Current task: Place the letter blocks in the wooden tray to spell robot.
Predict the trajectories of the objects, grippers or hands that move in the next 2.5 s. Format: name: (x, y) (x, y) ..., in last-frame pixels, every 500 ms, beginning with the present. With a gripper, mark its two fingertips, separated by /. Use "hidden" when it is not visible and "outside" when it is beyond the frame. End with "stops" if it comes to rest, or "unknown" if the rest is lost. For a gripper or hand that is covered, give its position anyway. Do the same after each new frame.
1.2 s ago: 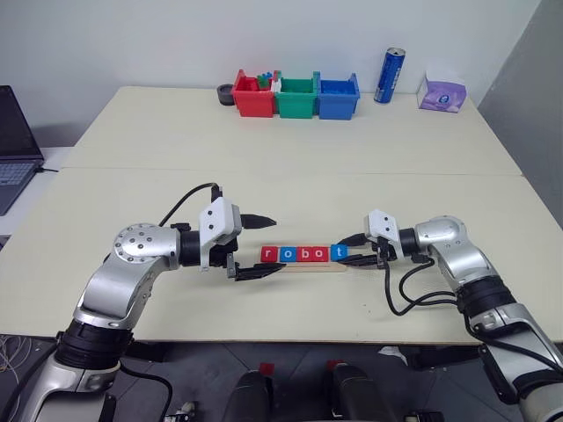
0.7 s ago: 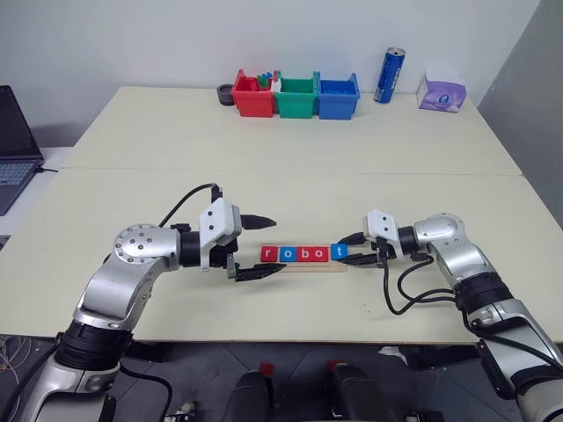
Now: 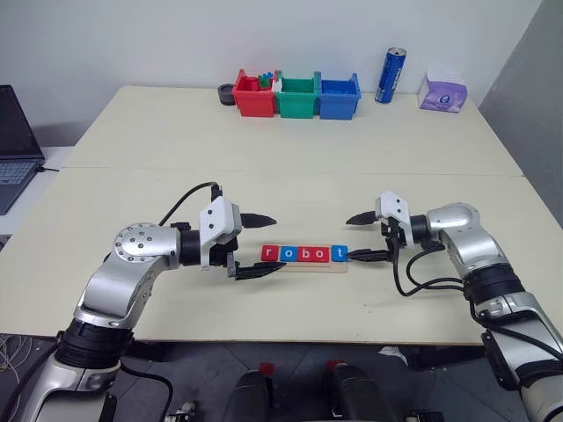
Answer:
left gripper: (277, 222)/(287, 264) (278, 220)/(288, 262) (278, 220)/(288, 262) (279, 221)/(289, 263) (279, 220)/(289, 263) (266, 220)/(276, 260)
right gripper: (346, 222)/(345, 255) (354, 236)/(353, 251) (350, 245)/(349, 248) (344, 249)/(343, 251) (340, 251)/(339, 254) (344, 246)/(343, 251)

